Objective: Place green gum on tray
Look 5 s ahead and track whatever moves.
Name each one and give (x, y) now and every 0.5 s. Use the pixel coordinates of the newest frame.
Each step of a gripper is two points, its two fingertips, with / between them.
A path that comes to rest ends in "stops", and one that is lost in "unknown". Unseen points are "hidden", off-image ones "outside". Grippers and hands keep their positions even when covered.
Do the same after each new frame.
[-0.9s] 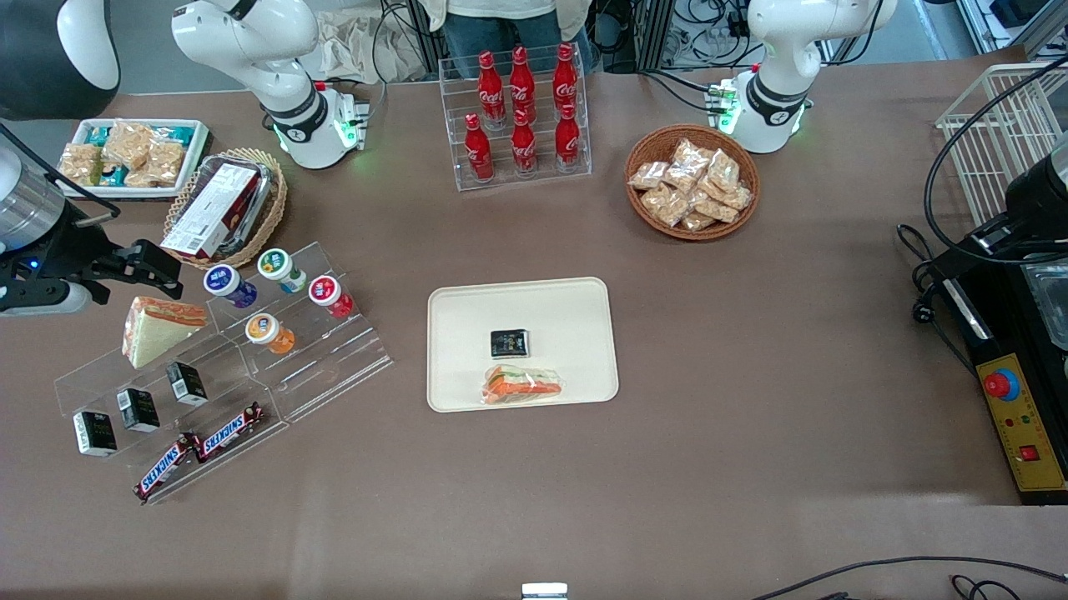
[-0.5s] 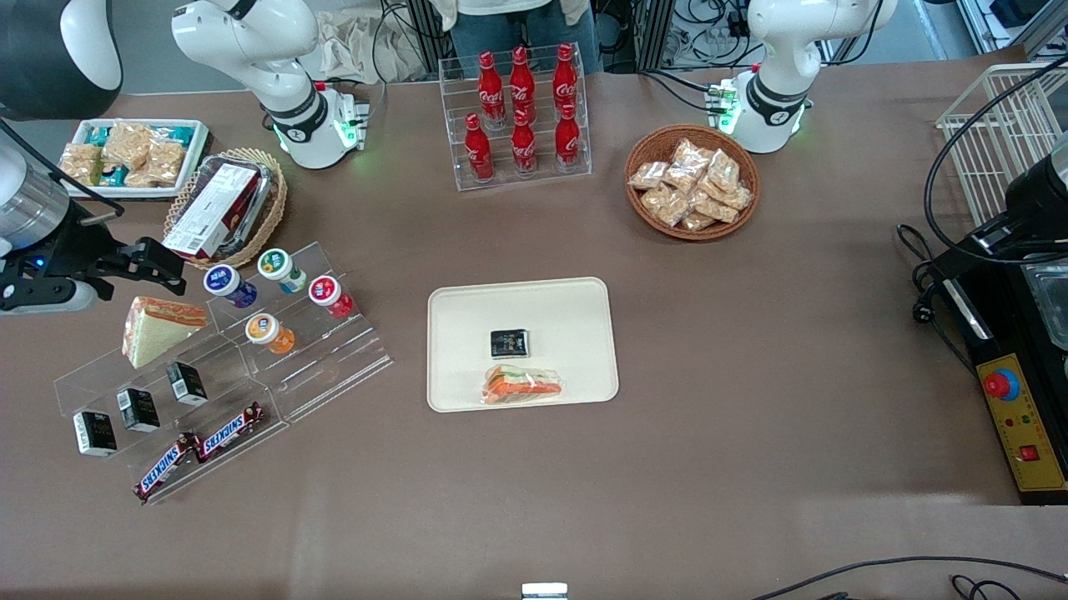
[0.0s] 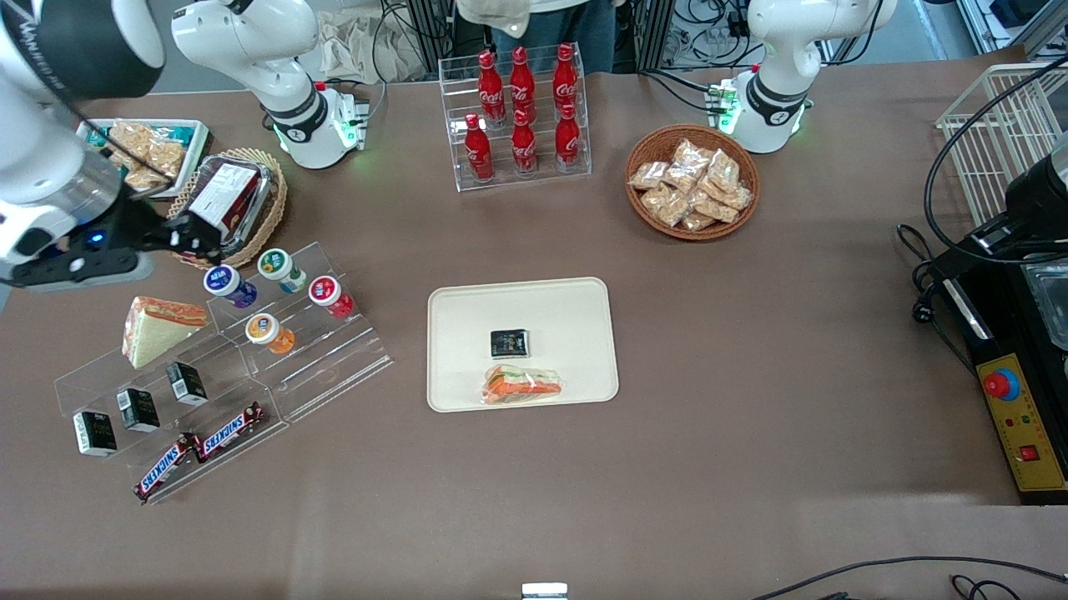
green gum bottle: (280, 270) (280, 270) (280, 270) (280, 270) (280, 270) (280, 270) (280, 270) (279, 265) (291, 259) (344, 245) hidden
gripper: (156, 269)/(219, 259) (203, 246)/(257, 224) (235, 244)/(285, 223) (249, 252)/(297, 232) (253, 264)/(300, 244) (250, 267)/(297, 248) (259, 275)/(302, 257) (265, 274)/(293, 263) (251, 250)/(280, 238) (320, 238)/(352, 229) (383, 268)/(413, 263)

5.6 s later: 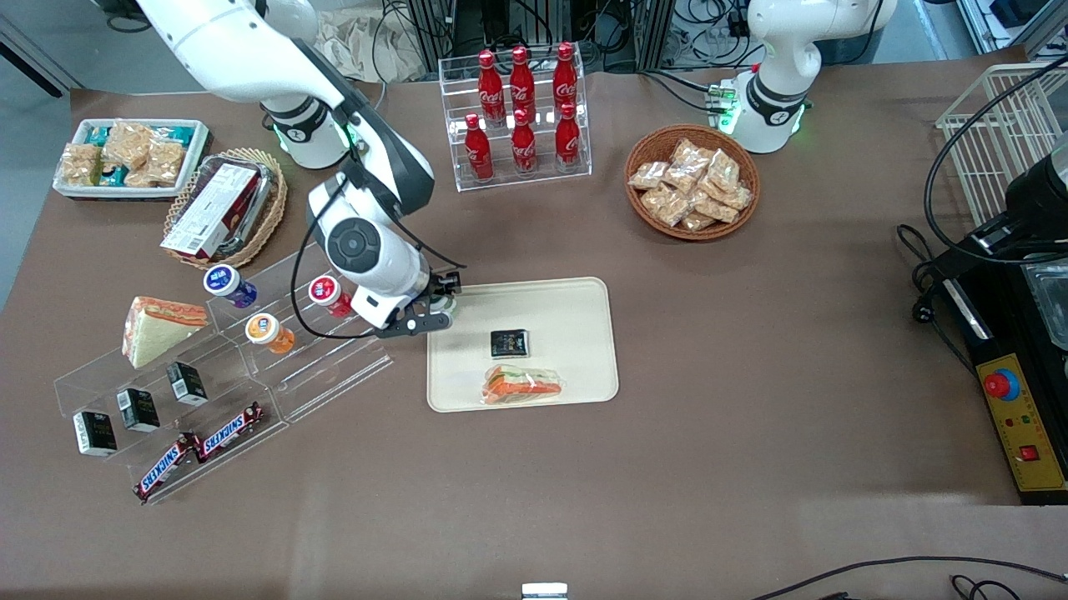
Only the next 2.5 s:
gripper: (423, 299)/(450, 294) (433, 308)/(459, 303) (435, 311)/(461, 307) (422, 316)/(464, 309) (387, 316)/(435, 308) (273, 276)/(331, 267)

